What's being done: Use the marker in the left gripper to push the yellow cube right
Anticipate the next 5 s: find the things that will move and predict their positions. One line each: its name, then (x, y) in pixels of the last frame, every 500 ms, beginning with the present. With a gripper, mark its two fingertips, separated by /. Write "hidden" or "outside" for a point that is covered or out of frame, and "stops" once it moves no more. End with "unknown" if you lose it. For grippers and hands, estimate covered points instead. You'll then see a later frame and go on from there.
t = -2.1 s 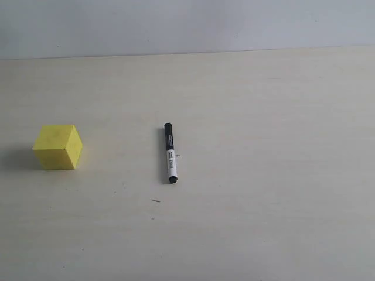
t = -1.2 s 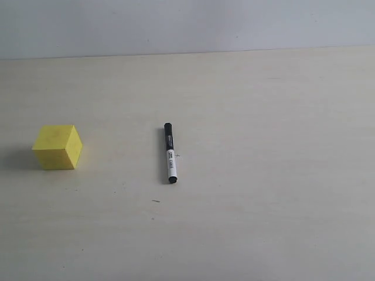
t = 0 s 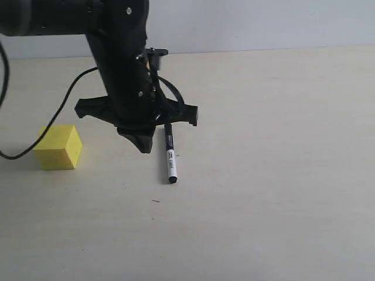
black and white marker: (171, 153) (171, 153) (171, 153) (171, 153) (171, 153) (171, 153) (140, 107) (106, 56) hidden (2, 147) (2, 154)
robot's left gripper: (145, 150)/(145, 150) (165, 150)/(174, 150) (160, 159)/(180, 159) (163, 157)/(182, 157) (161, 160)/(181, 160) (161, 167)/(181, 167) (159, 145)/(171, 147) (18, 70)/(31, 76) outside outside outside

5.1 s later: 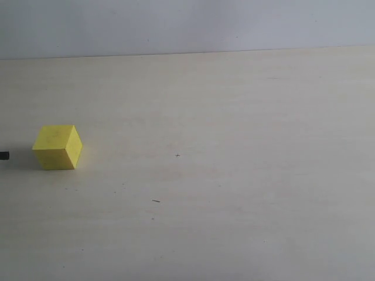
yellow cube: (58, 147) (58, 147) (73, 147) (79, 146) (94, 146) (132, 144) (158, 142) (163, 143) (169, 143) (176, 140) (186, 140)
black and white marker: (2, 156) (4, 145) (18, 147) (17, 151) (27, 149) (50, 139) (73, 130) (95, 137) (112, 146) (110, 129) (119, 131)
robot's left gripper: outside outside outside outside (17, 143)/(13, 153) (51, 134)/(47, 144) (58, 122)/(56, 132) (89, 126)/(87, 136) (94, 140)/(89, 150) (114, 112)/(112, 122) (121, 127)/(118, 138)

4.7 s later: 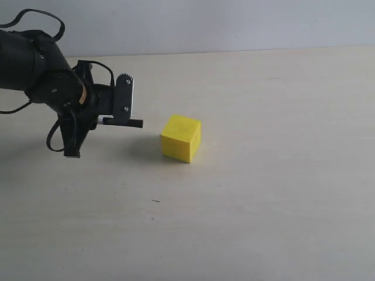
yellow cube: (180, 138) (190, 142) (190, 142) (190, 142) (195, 142) (217, 143) (238, 145) (254, 147) (261, 148) (271, 147) (275, 147)
black and white marker: (109, 121) (126, 137) (112, 134) (100, 132) (118, 136) (147, 143) (158, 143) (171, 145) (188, 152) (194, 150) (205, 158)
robot's left gripper: (95, 117)/(93, 127) (110, 131)/(107, 141) (106, 130)/(104, 141) (74, 130)/(74, 140) (113, 139)/(113, 149) (122, 141)/(121, 151) (175, 142)/(175, 153) (162, 145)/(162, 155) (172, 153)/(171, 164) (185, 147)/(185, 157) (200, 157)/(199, 167)

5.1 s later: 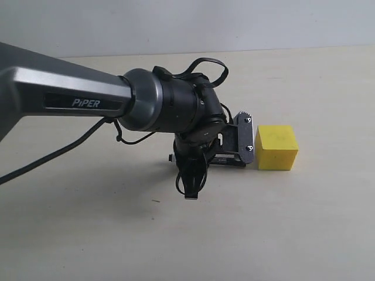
black and white marker: (207, 160) (214, 161) (214, 149) (187, 114) (172, 98) (172, 122) (173, 149) (173, 156) stops
robot's left gripper: (196, 157)/(195, 167) (206, 157)/(206, 168) (202, 156)/(203, 167) (170, 104)/(177, 113) (162, 114)/(172, 120) (161, 132)/(173, 132) (170, 164)/(181, 164) (169, 171)/(180, 170) (159, 165)/(194, 164) (147, 91)/(155, 93) (26, 28)/(27, 29)

